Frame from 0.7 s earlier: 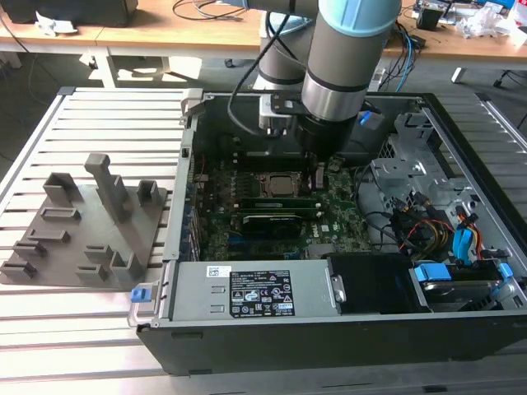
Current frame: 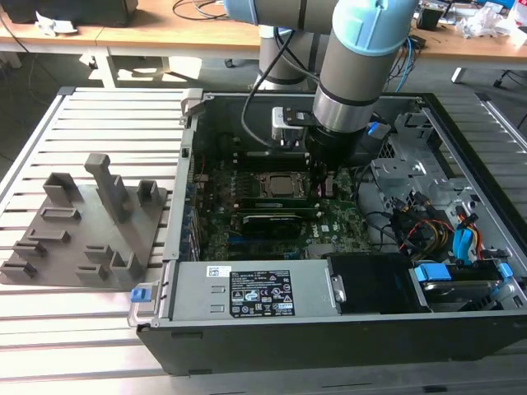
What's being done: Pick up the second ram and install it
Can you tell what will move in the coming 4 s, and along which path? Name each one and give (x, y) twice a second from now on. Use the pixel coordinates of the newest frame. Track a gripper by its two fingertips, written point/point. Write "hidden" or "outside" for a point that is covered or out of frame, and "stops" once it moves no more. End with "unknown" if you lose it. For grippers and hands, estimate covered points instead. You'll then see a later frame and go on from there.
gripper: (311, 206)/(311, 206) (308, 203)/(308, 203) (283, 204)/(283, 204) (255, 206)/(255, 207) (252, 207)/(252, 207) (254, 206)/(254, 206) (273, 204)/(273, 205) (277, 188)/(277, 189) (278, 184)/(278, 184)

